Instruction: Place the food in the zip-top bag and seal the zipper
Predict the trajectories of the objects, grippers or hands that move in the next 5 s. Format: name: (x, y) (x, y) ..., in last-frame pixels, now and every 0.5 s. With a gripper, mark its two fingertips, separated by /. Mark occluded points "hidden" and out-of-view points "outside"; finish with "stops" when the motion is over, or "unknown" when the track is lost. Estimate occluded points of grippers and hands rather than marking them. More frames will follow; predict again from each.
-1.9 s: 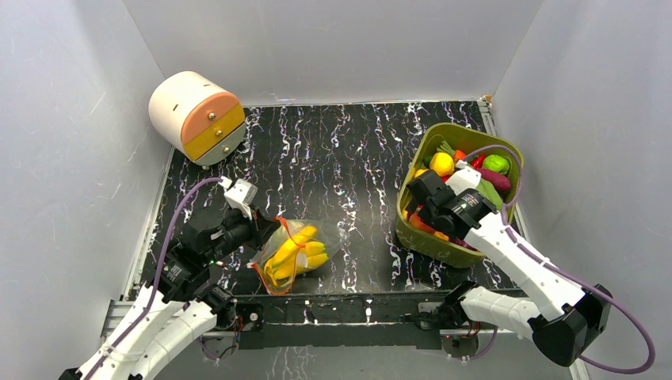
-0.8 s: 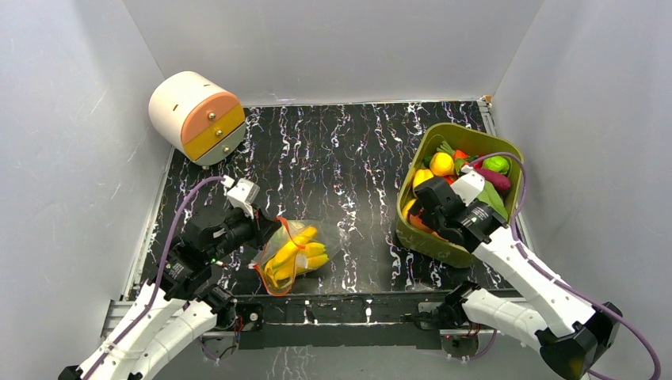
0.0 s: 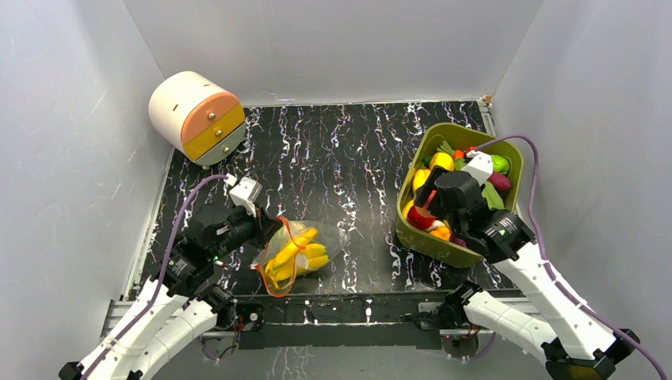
clear zip-top bag with orange zipper: (296, 255) (302, 239) (306, 227) (307, 226) (306, 225) (305, 226) (305, 230) (305, 234) (305, 239) (307, 248) (307, 250)
red-orange peach with leaf: (427, 203) (389, 199) (351, 205) (324, 224) (320, 222) (314, 220) (312, 227) (309, 235) (306, 243) (303, 252) (302, 254)
yellow banana bunch: (296, 256) (306, 244) (313, 235) (314, 233) (313, 231) (313, 231) (312, 235) (311, 239) (310, 243) (309, 248) (309, 249)
robot's left gripper: (282, 222)/(282, 222) (294, 210)/(294, 210) (299, 197)/(299, 197) (299, 197)/(299, 197) (298, 197)/(298, 197) (296, 199)/(296, 199) (296, 201)/(296, 201) (291, 204)/(291, 204) (289, 216)/(289, 216) (287, 221)/(287, 221) (287, 221)/(287, 221)
robot's right gripper: (421, 191)/(442, 199) (383, 185)/(401, 186) (334, 204)/(348, 201) (309, 223)/(327, 217) (304, 214)/(323, 207) (298, 211)/(318, 204) (295, 220)/(320, 210) (301, 214)/(325, 205) (353, 191)/(371, 187) (419, 169)/(439, 171) (438, 152)/(459, 155)

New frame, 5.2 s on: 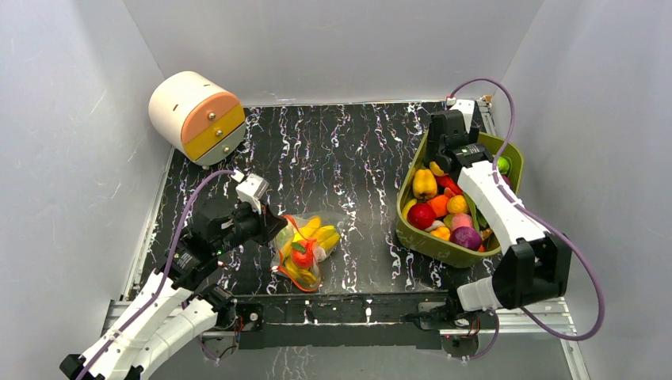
clear zip-top bag with orange zipper: (307, 250) (307, 250) (307, 250) (307, 250) (307, 250) (306, 241) (305, 227) (309, 218) (308, 220) (306, 224) (306, 228)
red-orange peach with leaf: (302, 254) (301, 255) (301, 255) (300, 255) (300, 255) (305, 245) (312, 229) (317, 218) (315, 220) hidden hidden
yellow lemon: (442, 164) (441, 165) (441, 165) (441, 165) (439, 170) (424, 170) (401, 171) (367, 184) (319, 215) (311, 216) (304, 217)
yellow banana bunch: (309, 249) (309, 249) (309, 249) (309, 250) (309, 250) (310, 244) (312, 235) (315, 227) (314, 228) (313, 235) (312, 240)
robot's left gripper: (287, 221)/(287, 221) (287, 221)/(287, 221) (287, 221)/(287, 221) (287, 221)/(287, 221) (287, 221)/(287, 221) (289, 220)/(289, 220) (291, 205)/(291, 205) (297, 189)/(297, 189) (298, 188)/(298, 188) (296, 192)/(296, 192) (297, 198)/(297, 198)
robot's right gripper: (438, 152)/(458, 155) (431, 155)/(452, 157) (435, 161)/(451, 162) (436, 163)/(450, 164) (436, 163)/(450, 165) (433, 167)/(447, 170) (418, 166)/(430, 168) (396, 170)/(405, 171) (342, 199)/(350, 197) (313, 221)/(322, 217) (307, 216)/(317, 210)

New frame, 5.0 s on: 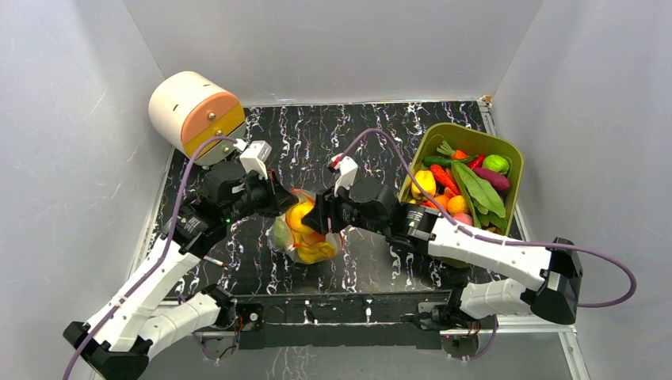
clear zip-top bag with orange zipper: (306, 228) (310, 228) (307, 229) (304, 233) (306, 239) stops
yellow lemon: (303, 217) (306, 217) (302, 220) (297, 221) (302, 230) (303, 237) stops
robot's left gripper: (298, 199)/(298, 199) (301, 202)/(301, 202) (296, 202)/(296, 202) (291, 203)/(291, 203) (287, 216)/(287, 216) stops
robot's right gripper: (304, 218)/(314, 212) (307, 218)/(318, 211) (300, 222)/(320, 209) (313, 207)/(330, 197) (377, 170)/(395, 169) (425, 166)/(443, 167) (435, 184)/(453, 185) (444, 197)/(465, 197) stops

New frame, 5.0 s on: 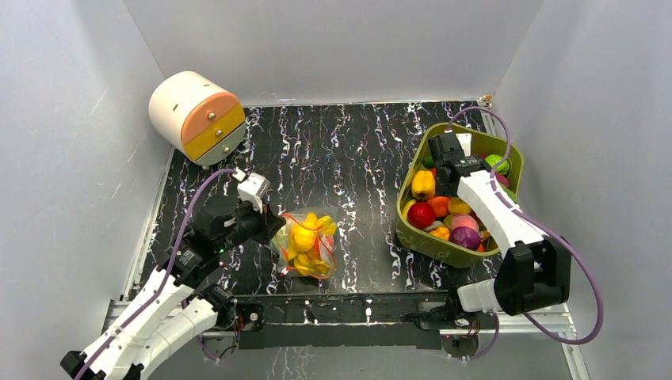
clear zip-top bag with orange zipper: (306, 242) (306, 242) (306, 243) (306, 243) (306, 243) (304, 240) (301, 230) (301, 222) (299, 226) stops
red-orange peach with leaf: (312, 248) (312, 248) (312, 248) (312, 248) (312, 248) (311, 244) (309, 235) (308, 225) hidden hidden hidden
yellow lemon: (303, 238) (303, 238) (303, 238) (303, 238) (303, 238) (302, 233) (298, 220) (296, 211) stops
small yellow-orange fruit: (459, 206) (459, 206) (456, 202) (449, 193) (441, 183) (423, 177) (386, 181) (324, 212) (306, 230) (303, 236) (298, 239)
yellow banana bunch: (310, 248) (310, 248) (310, 248) (310, 248) (310, 248) (309, 246) (308, 241) (307, 235) (301, 240) stops
robot's left gripper: (285, 220)/(285, 220) (285, 220)/(285, 220) (284, 219)/(284, 219) (285, 219)/(285, 219) (285, 219)/(285, 219) (285, 220)/(285, 220) (292, 204)/(292, 204) (290, 193)/(290, 193) stops
robot's right gripper: (450, 193)/(464, 193) (445, 197)/(468, 198) (447, 200)/(463, 201) (442, 195)/(456, 196) (438, 184)/(452, 186) (434, 169)/(448, 172) (413, 165)/(425, 167) (347, 194)/(358, 191) (299, 229)/(310, 223) (300, 229)/(311, 223) (292, 244)/(311, 232)

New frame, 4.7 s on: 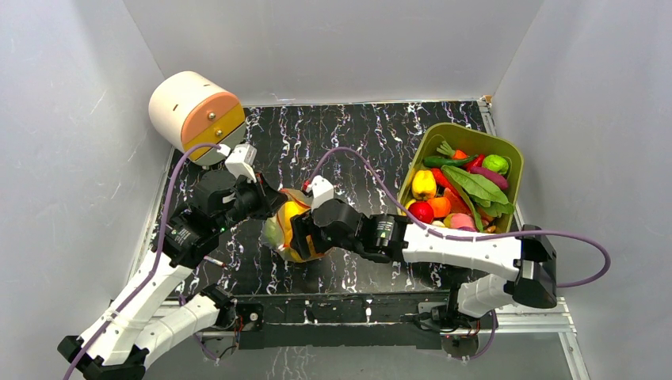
clear zip-top bag with orange zipper: (297, 226) (297, 227) (297, 229) (301, 224) (313, 214) (319, 211) (324, 209) (328, 209) (332, 213) (357, 244) (361, 249)
red-orange peach with leaf: hidden (306, 236) (306, 237) (313, 227) (326, 211) (334, 209) (340, 207) (343, 207) (346, 211) (371, 233) (376, 239)
yellow lemon: (293, 214) (296, 214) (295, 215) (297, 212) (304, 208) (313, 203) (320, 200) (325, 197) (330, 199) (361, 224) (370, 237)
small yellow-orange fruit: (300, 240) (296, 239) (294, 239) (295, 236) (299, 232) (305, 227) (311, 224) (315, 223) (319, 226) (351, 259) (372, 274)
yellow banana bunch: (299, 238) (302, 242) (303, 243) (308, 234) (316, 221) (321, 218) (327, 217) (331, 218) (334, 221) (354, 240) (358, 245)
pale green cabbage: (277, 232) (278, 231) (277, 231) (281, 229) hidden hidden hidden hidden hidden (328, 232) (331, 236)
robot's left gripper: (286, 196)/(286, 196) (286, 197)/(286, 197) (287, 197)/(287, 197) (281, 199)/(291, 200) (285, 220)/(293, 232) (282, 231)/(287, 242) (287, 233)/(290, 241) (295, 232)/(296, 234) (298, 235)/(298, 235) (291, 225)/(299, 242) (305, 237)/(309, 253)
robot's right gripper: (292, 244)/(311, 232) (302, 232)/(317, 222) (310, 230)/(323, 224) (322, 222)/(322, 222) (337, 192)/(337, 192) (346, 191)/(346, 191) (352, 189)/(352, 189) (353, 190)/(353, 190) (356, 193)/(357, 194) (360, 192)/(360, 192) (366, 201)/(372, 202)

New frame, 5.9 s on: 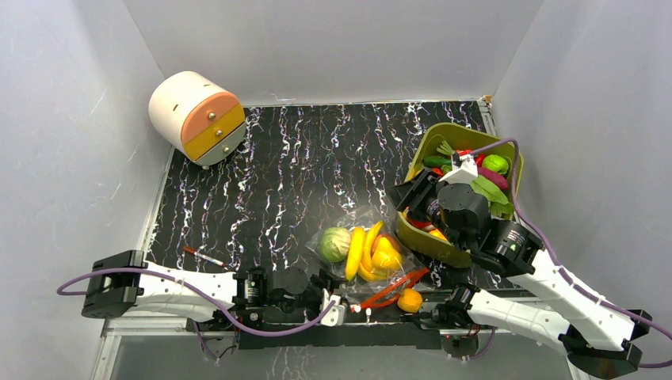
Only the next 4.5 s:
clear zip-top bag with orange zipper: (368, 259) (368, 259) (368, 258) (368, 256) (366, 249) (364, 226) (358, 217) (352, 213) (347, 211) (342, 208)
red-orange peach with leaf: (385, 249) (385, 249) (386, 249) (387, 248) (384, 244) (377, 232) (372, 222) (364, 222) (360, 220) (355, 218)
yellow lemon: (385, 259) (385, 259) (386, 258) (387, 256) (382, 246) (370, 216) (362, 205) (354, 203) (349, 201) (343, 199)
yellow banana bunch: (364, 252) (364, 252) (364, 252) (364, 251) (362, 243) (358, 228) (350, 220) (343, 217) (338, 216) (332, 214)
pale green cabbage: (335, 244) (335, 244) (335, 244) (335, 244) (336, 235) (337, 218) (331, 215) (324, 215) (320, 214) (314, 213)
robot's left gripper: (349, 283)/(347, 299) (353, 290)/(349, 305) (359, 293)/(357, 303) (362, 288)/(362, 288) (351, 248)/(351, 248) (338, 213)/(338, 213) (330, 200)/(330, 200) (323, 197)/(323, 197) (317, 194)/(317, 194) (310, 190)/(310, 190)
robot's right gripper: (389, 189)/(400, 194) (389, 188)/(401, 193) (388, 191)/(400, 196) (399, 222)/(413, 233) (410, 252)/(425, 264) (404, 273)/(421, 285) (400, 281)/(423, 290) (393, 274)/(414, 283) (394, 274)/(413, 282) (384, 302)/(406, 308)

